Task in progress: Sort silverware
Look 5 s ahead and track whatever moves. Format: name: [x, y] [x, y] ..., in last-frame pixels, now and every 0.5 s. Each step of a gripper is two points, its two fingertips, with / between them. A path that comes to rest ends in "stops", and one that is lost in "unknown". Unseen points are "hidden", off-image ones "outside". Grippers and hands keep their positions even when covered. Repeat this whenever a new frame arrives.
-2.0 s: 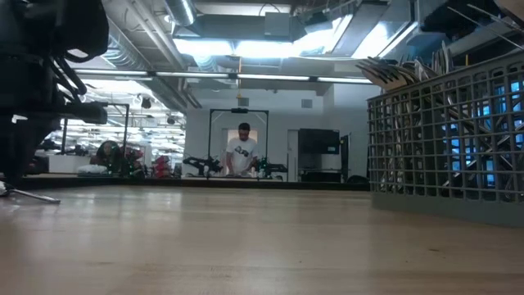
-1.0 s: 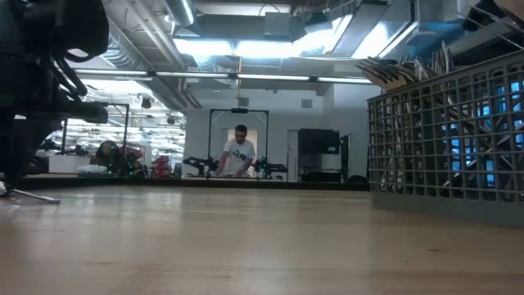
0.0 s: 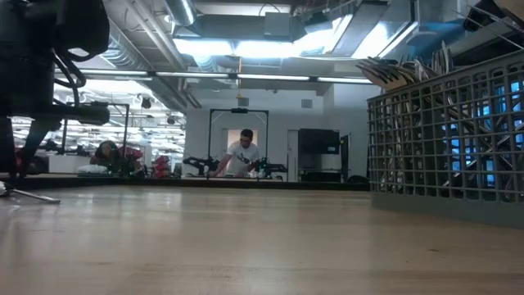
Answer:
metal spoon: [23, 193] [23, 193] [23, 193] [23, 193] [24, 192] [72, 187] [160, 112] [267, 44] [408, 13] [448, 15] [454, 24]
robot's left gripper: [20, 177]/[24, 177] [3, 178]/[21, 178] outside/[40, 192] [14, 197]/[41, 195] [31, 197]/[37, 196] [77, 192]/[78, 191] [177, 133]/[177, 132] [273, 44]/[273, 44] outside outside outside

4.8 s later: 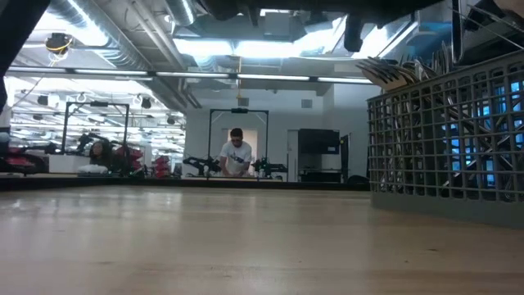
metal spoon: [456, 20] [451, 29] [458, 56] [471, 79] [484, 101] [489, 111] stops
robot's left gripper: outside outside outside outside [233, 12]/outside [140, 20]/[133, 5] [132, 63]/[125, 51] [136, 94]/[131, 82] stops

